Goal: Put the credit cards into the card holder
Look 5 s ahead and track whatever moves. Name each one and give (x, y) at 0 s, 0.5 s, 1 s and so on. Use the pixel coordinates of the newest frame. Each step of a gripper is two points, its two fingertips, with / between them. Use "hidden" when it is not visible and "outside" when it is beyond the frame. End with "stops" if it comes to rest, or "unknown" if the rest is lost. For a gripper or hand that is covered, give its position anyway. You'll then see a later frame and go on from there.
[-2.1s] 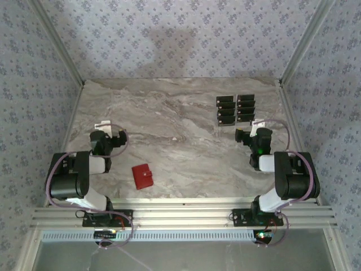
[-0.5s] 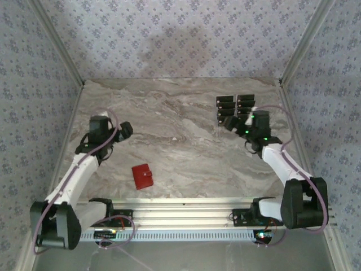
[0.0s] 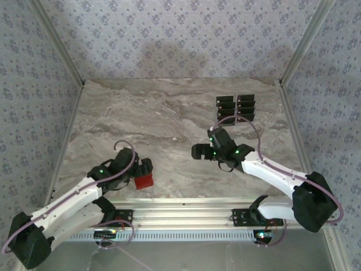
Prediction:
red card holder: (143, 176) (143, 176) (146, 175) (149, 173) (151, 172) (151, 172) (162, 171) (164, 171) stops
robot's left gripper: (129, 169)/(148, 164) (136, 171)/(155, 166) (150, 163)/(168, 159) (165, 151)/(184, 148) (143, 167)/(162, 163) (140, 171)/(159, 167) (154, 169)/(172, 164) (159, 155)/(176, 147) (127, 149)/(139, 134) (124, 157)/(135, 141) (124, 158)/(135, 142)
robot's right gripper: (195, 150)/(214, 151) (199, 153)/(218, 153) (205, 152)/(224, 154) (206, 154)/(225, 156) (198, 163)/(217, 163) (190, 166)/(209, 164) (196, 159)/(216, 160) (200, 157)/(217, 159) (168, 164)/(181, 163) (162, 168)/(172, 166) (164, 171)/(172, 169)

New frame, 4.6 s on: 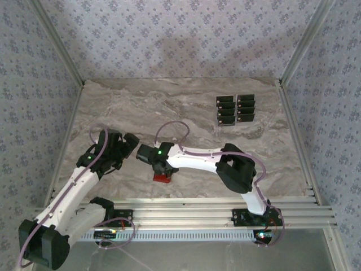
red card holder: (164, 171) (165, 170) (167, 168) (174, 159) (181, 151) (181, 147) (183, 146) (183, 147) stops
robot's left gripper: (124, 157)/(135, 141) (124, 158)/(135, 142) (124, 159)/(136, 143) (131, 156)/(143, 141) (152, 151)/(165, 140) (166, 144)/(178, 133) (177, 137)/(179, 135) (177, 138)/(177, 138) (178, 137)/(178, 137) (178, 137)/(178, 137) (176, 139)/(176, 139)
robot's right gripper: (162, 169)/(172, 167) (164, 171)/(172, 169) (169, 169)/(169, 169) (177, 158)/(177, 158) (184, 151)/(185, 151) (184, 144)/(184, 144) (187, 145)/(187, 145) (204, 145)/(204, 145) (188, 146)/(197, 147) (185, 146)/(190, 146) (195, 146)/(196, 146)

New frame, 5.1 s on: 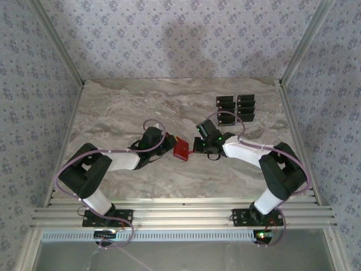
red card holder: (181, 149) (184, 151) (186, 153) (187, 154) (187, 154) (187, 153) (185, 153) (183, 152) (183, 151) (181, 153) (177, 155)
robot's left gripper: (176, 140)/(176, 140) (158, 145)/(171, 134) (170, 119)/(181, 103) (175, 119)/(185, 101) (179, 123)/(189, 105) (180, 120)/(191, 103) (157, 140)/(172, 129) (164, 142)/(179, 133) (168, 144)/(182, 136) (168, 147)/(182, 139) (164, 151)/(179, 142)
robot's right gripper: (197, 147)/(197, 147) (198, 146)/(198, 146) (199, 145)/(199, 145) (199, 145)/(200, 145) (198, 145)/(199, 145) (199, 146)/(199, 146) (197, 145)/(197, 145) (189, 139)/(189, 139) (188, 141)/(188, 141) (187, 139)/(187, 139) (198, 144)/(198, 144)

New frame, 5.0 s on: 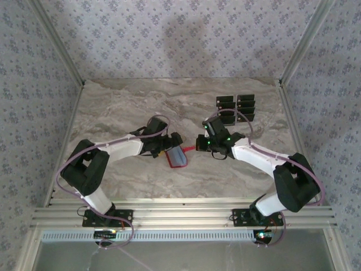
red card holder: (177, 155) (178, 155) (190, 155) (190, 155) (189, 155) (189, 153) (189, 153) (188, 153) (186, 155) (184, 155) (183, 156)
robot's left gripper: (164, 151)/(179, 142) (161, 144)/(177, 135) (157, 150)/(173, 142) (156, 151)/(172, 144) (157, 152)/(173, 145) (162, 149)/(178, 142) (167, 148)/(183, 142) (170, 151)/(186, 144) (164, 156)/(178, 150) (153, 154)/(168, 149) (151, 155)/(167, 153)
robot's right gripper: (198, 144)/(198, 144) (202, 146)/(202, 146) (202, 149)/(209, 150) (199, 148)/(207, 149) (202, 151)/(203, 152) (197, 145)/(197, 145) (196, 144)/(196, 144) (196, 143)/(196, 143) (203, 149)/(203, 149) (206, 152)/(206, 152) (203, 151)/(208, 153)

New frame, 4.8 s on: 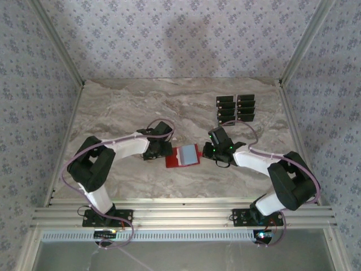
robot's left gripper: (151, 155)/(167, 152) (151, 154)/(167, 152) (151, 151)/(167, 149) (151, 149)/(167, 147) (147, 146)/(164, 142) (153, 154)/(170, 151) (152, 157)/(169, 154) (152, 157)/(168, 154) (152, 157)/(168, 154) (159, 156)/(176, 155) (166, 159)/(183, 159)
robot's right gripper: (205, 152)/(207, 152) (198, 144)/(206, 146) (186, 149)/(195, 150) (184, 151)/(192, 152) (181, 150)/(189, 151) (181, 148)/(189, 149) (184, 147)/(193, 148) (184, 149)/(193, 151) (181, 149)/(189, 151) stops

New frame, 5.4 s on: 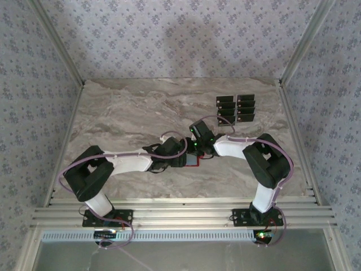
robot's left gripper: (165, 158)/(182, 158) (165, 158)/(181, 159) (165, 158)/(181, 159) (165, 158)/(181, 158) (153, 152)/(172, 150) (142, 153)/(161, 149) (140, 154)/(159, 150) (146, 148)/(166, 144) (157, 140)/(176, 138) (159, 142)/(178, 139) (161, 141)/(180, 138)
robot's right gripper: (179, 148)/(187, 150) (184, 147)/(192, 150) (185, 148)/(193, 151) (183, 149)/(192, 151) (178, 148)/(186, 150) (166, 152)/(176, 154) (166, 150)/(177, 151) (197, 123)/(208, 128) (246, 117)/(255, 124) (253, 116)/(261, 124) (252, 115)/(261, 122)

